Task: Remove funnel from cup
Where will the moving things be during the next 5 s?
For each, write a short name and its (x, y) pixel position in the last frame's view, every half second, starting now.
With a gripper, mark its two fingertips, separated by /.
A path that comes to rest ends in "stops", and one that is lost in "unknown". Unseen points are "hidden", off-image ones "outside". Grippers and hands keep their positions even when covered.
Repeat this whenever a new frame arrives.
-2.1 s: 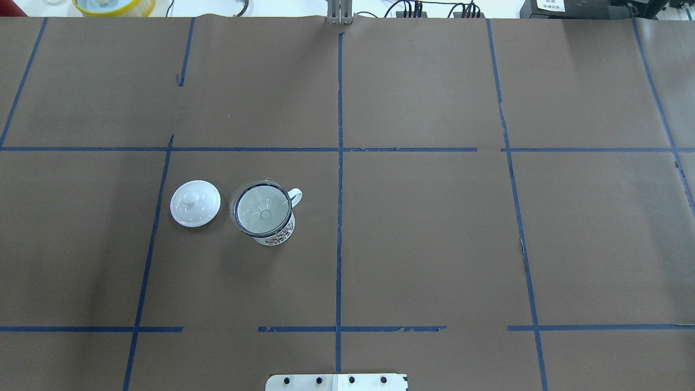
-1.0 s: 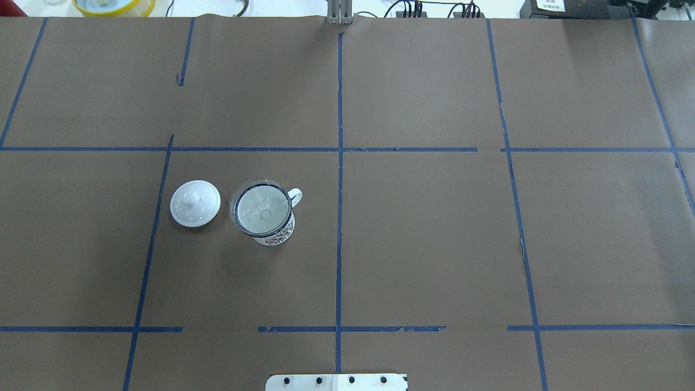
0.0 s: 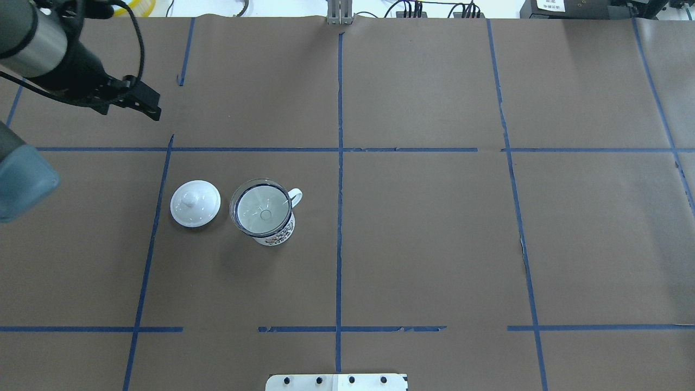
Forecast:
clear funnel: (261, 209) (261, 209) (261, 209) (261, 209) (261, 209) (263, 208) (265, 209) (262, 205) (251, 191) (236, 173) (216, 140)
robot's left gripper: (108, 110)/(155, 115) (162, 146)/(208, 153) (198, 193)/(243, 197) (211, 208)/(252, 212) (230, 209)/(247, 211) (235, 209)/(245, 210) (237, 208)/(239, 209) (234, 202)/(237, 202) (224, 184)/(226, 184) (207, 168)/(209, 168) (185, 138)/(187, 139)

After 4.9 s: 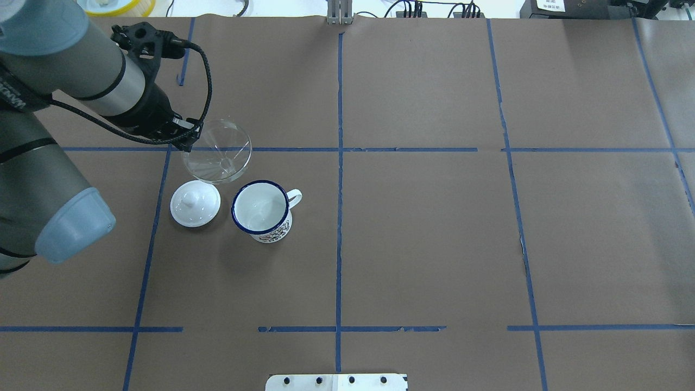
clear funnel: (217, 151) (210, 100) (204, 82) (197, 67) (200, 71) (206, 93) (210, 106) (210, 110) (209, 111) (205, 109) (203, 109)
robot's left gripper: (188, 147)/(191, 147) (183, 93)/(185, 93) (175, 53)/(177, 54) (160, 37)/(162, 38) (177, 70)/(179, 70) (185, 93)/(187, 93) (188, 105)/(190, 105) (181, 108)/(200, 109) (173, 107)/(209, 111) (139, 129)/(175, 137) (133, 147)/(171, 156)

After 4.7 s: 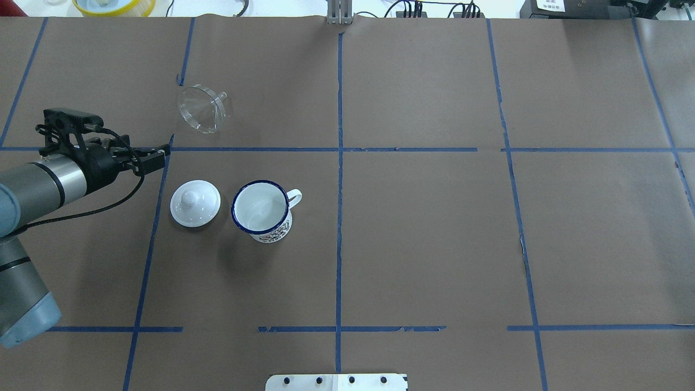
robot's left gripper: (132, 139)/(169, 148) (138, 150)/(177, 158) (156, 151)/(198, 157) (163, 169)/(203, 172) (172, 189)/(211, 191) (177, 193)/(206, 195) (182, 193)/(203, 195) stops

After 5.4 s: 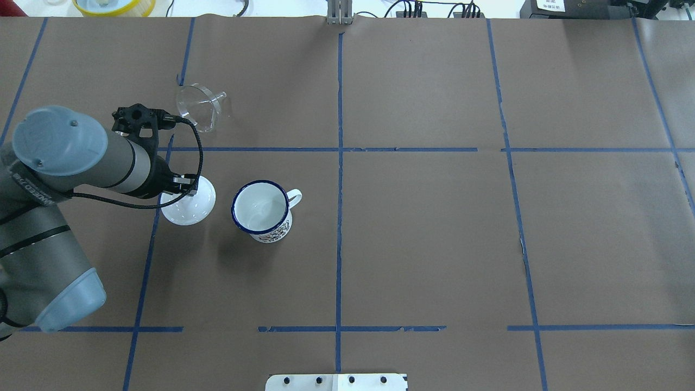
white lid with knob: (188, 200) (206, 202) (225, 203) (243, 207) (254, 209) (257, 208) stops
robot's left gripper: (175, 190)/(192, 191) (165, 188)/(185, 189) (206, 186)/(225, 187) (234, 196)/(253, 197) (244, 196)/(262, 197) (246, 196)/(263, 197) (247, 196)/(264, 196) (248, 195)/(266, 196) (235, 192)/(278, 194) (226, 179)/(273, 180) (181, 123)/(229, 129)

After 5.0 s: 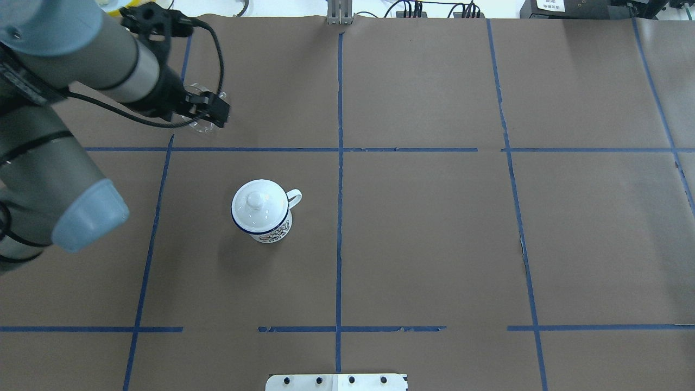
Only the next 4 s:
robot's left gripper: (175, 119)/(223, 125) (36, 72)/(79, 85) outside outside outside outside stops

